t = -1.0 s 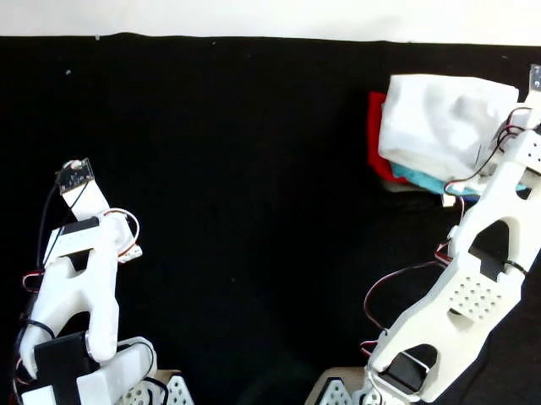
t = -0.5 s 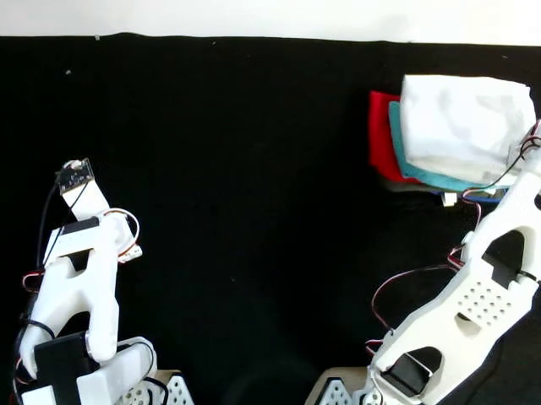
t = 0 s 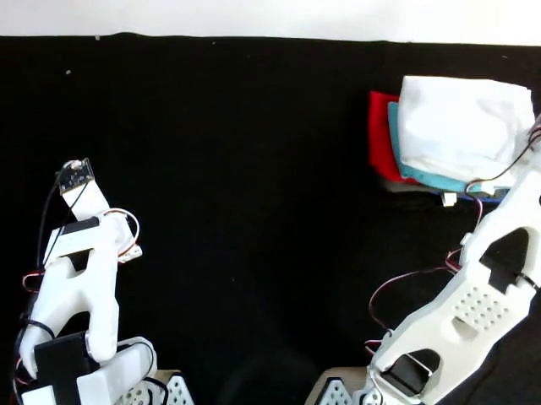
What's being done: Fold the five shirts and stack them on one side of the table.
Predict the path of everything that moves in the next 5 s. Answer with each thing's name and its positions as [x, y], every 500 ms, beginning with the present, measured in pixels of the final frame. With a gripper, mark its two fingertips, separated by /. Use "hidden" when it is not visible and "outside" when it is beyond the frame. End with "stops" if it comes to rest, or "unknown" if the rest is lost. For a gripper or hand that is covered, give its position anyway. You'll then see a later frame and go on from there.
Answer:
left gripper: [108, 267]/[115, 263] [108, 267]/[115, 263] [108, 267]/[115, 263] [108, 267]/[115, 263] [107, 265]/[113, 262] [105, 264]/[112, 261] [104, 277]/[110, 274] [112, 314]/[119, 311] [132, 339]/[139, 336] [149, 343]/[156, 341] [150, 344]/[157, 343]
right gripper: [516, 152]/[534, 164] [454, 132]/[472, 138] [407, 163]/[425, 166] [462, 125]/[480, 131] [474, 127]/[492, 135] [486, 129]/[503, 139] [487, 142]/[505, 152] [445, 216]/[465, 224] [386, 312]/[405, 317] [366, 336]/[381, 340] [358, 342]/[372, 344]

